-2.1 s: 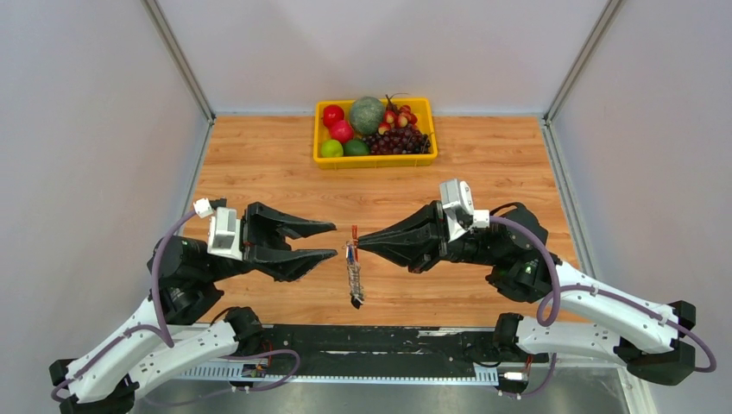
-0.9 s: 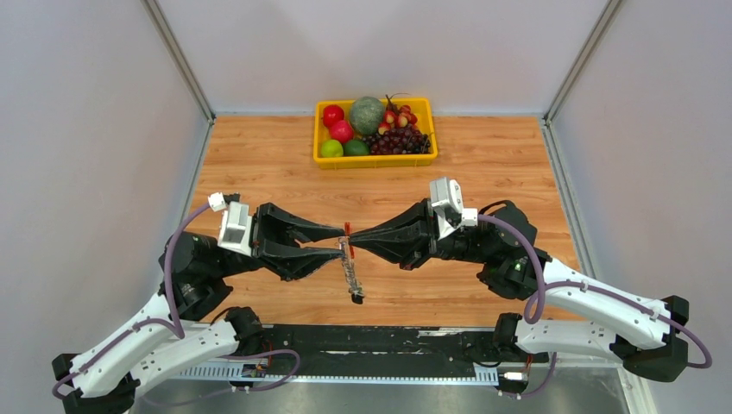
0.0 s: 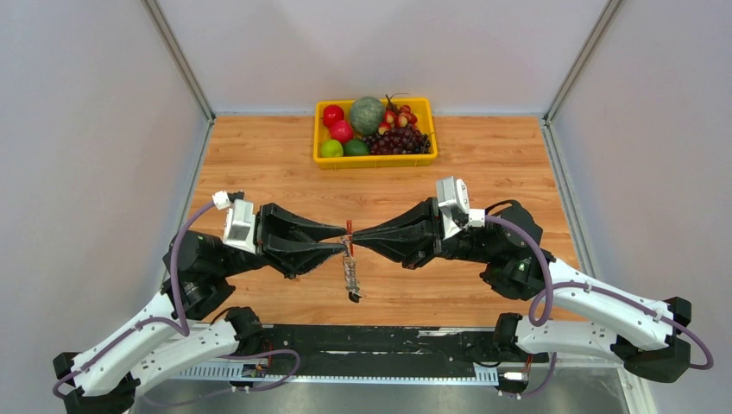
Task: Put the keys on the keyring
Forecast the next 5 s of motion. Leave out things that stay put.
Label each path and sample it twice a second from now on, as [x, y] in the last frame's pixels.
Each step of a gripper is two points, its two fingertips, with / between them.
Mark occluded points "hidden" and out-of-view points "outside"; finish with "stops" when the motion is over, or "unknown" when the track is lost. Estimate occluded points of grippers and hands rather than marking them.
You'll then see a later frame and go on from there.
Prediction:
metal keyring holder with red handle: [350, 260] [351, 260] [350, 260] [357, 258] [359, 265] [363, 275] [364, 282] [362, 288] [360, 285] [360, 279] [361, 272]
key with blue tag: [345, 247] [345, 247] [344, 248] [350, 248] [356, 256] [360, 269] [360, 276] [357, 280] [355, 278] [356, 270] [357, 260]
robot's left gripper: [347, 231]/[347, 243] [347, 231]/[347, 244] [347, 234]/[347, 241] [351, 238]/[351, 238] [356, 245]/[356, 245] [361, 257]/[361, 257] [360, 268]/[360, 268] [357, 270]/[357, 270] [356, 268]/[356, 268] [347, 260]/[348, 271] [349, 248]/[350, 264]
robot's right gripper: [353, 235]/[353, 235] [352, 235]/[352, 235] [351, 235]/[351, 235] [353, 235]/[353, 235] [374, 250]/[382, 215] [370, 260]/[375, 242] [365, 269]/[369, 246] [358, 267]/[359, 253] [355, 263]/[355, 263] [360, 261]/[360, 261] [360, 249]/[360, 249]

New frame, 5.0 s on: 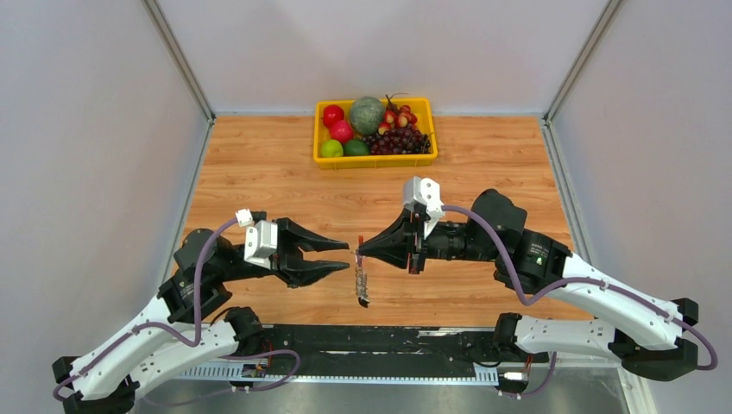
metal keyring holder with red handle: [361, 271] [365, 276] [359, 274] [358, 269] [362, 269] [357, 262] [352, 259] [348, 259] [353, 265] [360, 302] [353, 265]
key with blue tag: [357, 260] [357, 261] [356, 261] [355, 257] [355, 251] [351, 246] [348, 242] [344, 239] [345, 252] [346, 285] [326, 242]
robot's left gripper: [349, 246]/[350, 263] [349, 242]/[350, 257] [353, 246]/[353, 255] [353, 250]/[353, 250] [351, 246]/[351, 246] [349, 241]/[349, 241] [346, 237]/[346, 237] [343, 235]/[343, 235] [343, 232]/[343, 232] [340, 232]/[341, 242] [337, 224]/[340, 235]
robot's right gripper: [359, 249]/[359, 249] [359, 248]/[359, 248] [359, 247]/[359, 247] [356, 244]/[356, 244] [361, 237]/[361, 237] [359, 233]/[359, 233] [355, 228]/[355, 228] [351, 221]/[351, 221] [347, 212]/[347, 212] [359, 203]/[359, 203] [386, 189]/[386, 189]

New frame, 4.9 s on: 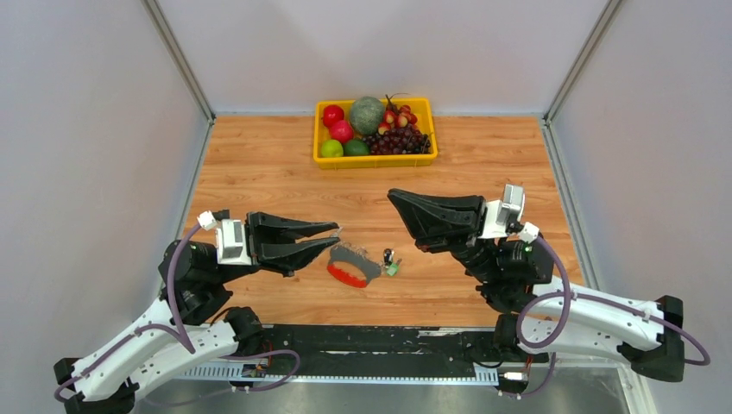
key with blue tag: [326, 242] [326, 242] [326, 242] [326, 242] [326, 242] [323, 243] [321, 243] [319, 242] [320, 242] [331, 246] [348, 248]
robot's left gripper: [338, 225]/[340, 236] [329, 217]/[333, 227] [297, 207]/[306, 213] [280, 212]/[290, 216] [274, 213]/[285, 217] [271, 214]/[282, 218] [270, 214]/[281, 219] [270, 215]/[281, 220] [270, 216]/[281, 220] [287, 220]/[297, 227] [312, 232]/[319, 242]
robot's right gripper: [389, 191]/[389, 191] [358, 197]/[372, 184] [342, 226]/[354, 219] [330, 246]/[343, 244] [326, 248]/[338, 250] [327, 243]/[338, 246] [329, 241]/[335, 243] [330, 239]/[330, 239] [332, 240]/[332, 240] [340, 240]/[340, 240] [360, 239]/[360, 239]

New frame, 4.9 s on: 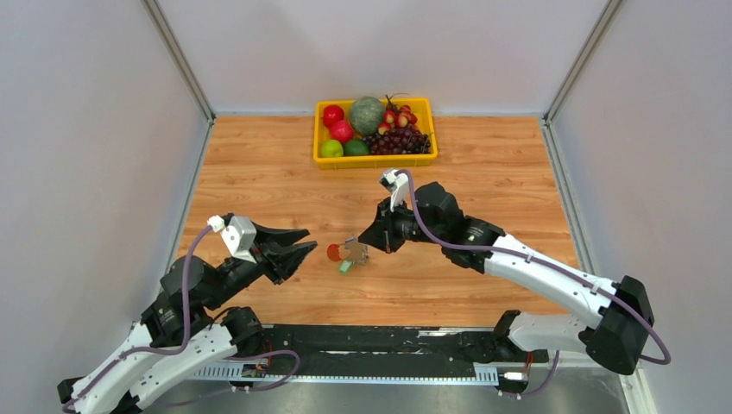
metal keyring holder with red handle: [349, 252] [363, 262] [375, 270] [375, 276] [367, 281] [367, 279] [384, 272] [393, 268] [405, 278] [413, 298] [423, 310]
key with blue tag: [349, 244] [345, 276] [335, 295] [327, 298] [327, 298] [327, 298] [327, 298] [327, 298] [327, 298] [329, 298] [331, 293]
robot's left gripper: [309, 231]/[317, 241] [330, 240]/[335, 253] [335, 245]/[341, 259] [339, 244]/[345, 260] [347, 245]/[349, 265] [349, 246]/[348, 267] [339, 228]/[347, 241] [317, 273]/[329, 270] [314, 290]/[328, 287] [325, 292]/[334, 291] [328, 293]/[328, 293]
robot's right gripper: [359, 239]/[359, 239] [373, 244]/[373, 244] [378, 249]/[378, 249] [380, 258]/[380, 258] [371, 260]/[371, 260] [360, 262]/[360, 262] [384, 240]/[384, 240] [400, 243]/[400, 243] [406, 249]/[406, 249] stops

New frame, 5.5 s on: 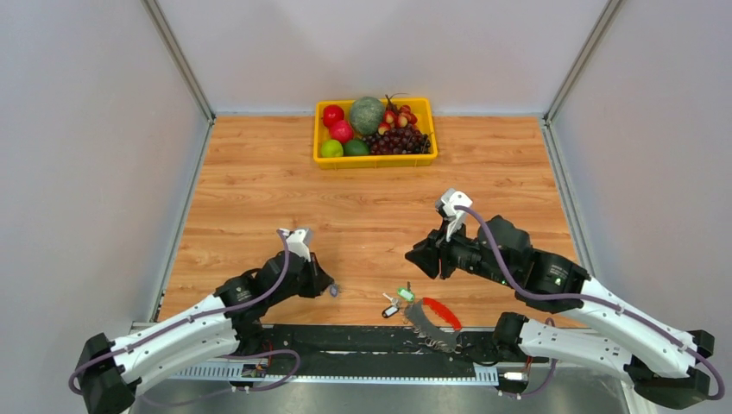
metal keyring holder with red handle: [432, 321] [432, 321] [432, 321] [432, 321] [432, 321] [432, 321] [417, 306] [398, 260] [394, 252] stops
key with blue tag: [333, 289] [343, 264] [356, 261] [358, 263] [359, 264] [359, 263] [357, 261] stops
robot's left gripper: [332, 279]/[332, 279] [337, 248]/[337, 248] [355, 251]/[355, 251] [358, 253]/[358, 253] [359, 255]/[359, 255] [359, 254]/[359, 254] [356, 251]/[356, 251] stops
robot's right gripper: [406, 255]/[413, 247] [395, 268]/[410, 258] [393, 276]/[408, 267] [426, 316]/[439, 311] [425, 333]/[440, 327] [421, 323]/[434, 318] [392, 292]/[404, 290] [378, 233]/[388, 235] [395, 224]/[410, 227] [415, 265]/[431, 269] [404, 271]/[418, 274]

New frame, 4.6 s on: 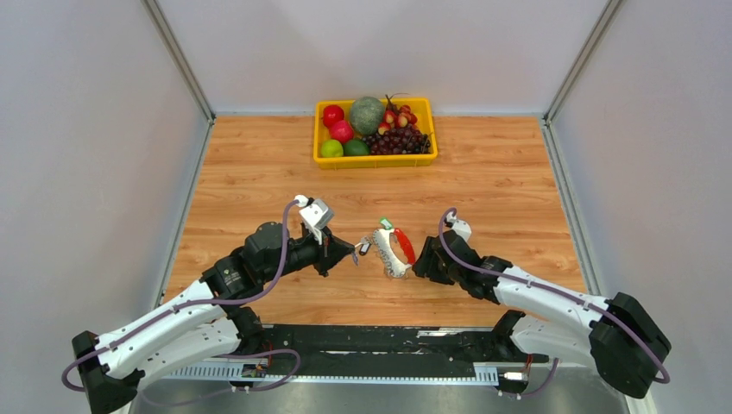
metal keyring holder with red handle: [393, 252] [393, 252] [393, 252] [393, 250] [390, 246] [394, 259] [386, 247] [380, 269] [377, 281] [372, 280] [371, 289]
key with blue tag: [355, 257] [355, 257] [356, 258] [357, 259] [357, 260] [357, 261] [356, 264] [359, 269] [363, 276] stops
robot's left gripper: [354, 247]/[354, 247] [355, 248]/[355, 248] [355, 248]/[355, 248] [356, 249]/[356, 249] [357, 251]/[357, 251] [356, 251]/[356, 251] [355, 254]/[355, 254] [357, 262]/[357, 262] [366, 267]/[366, 267] stops
robot's right gripper: [413, 268]/[429, 271] [403, 273]/[416, 275] [402, 277]/[408, 277] [406, 273]/[407, 273] [399, 263]/[399, 263] [397, 243]/[397, 243] [393, 239]/[393, 239] [388, 258]/[388, 258] [381, 263]/[381, 263] [376, 265]/[376, 265] [376, 268]/[376, 268]

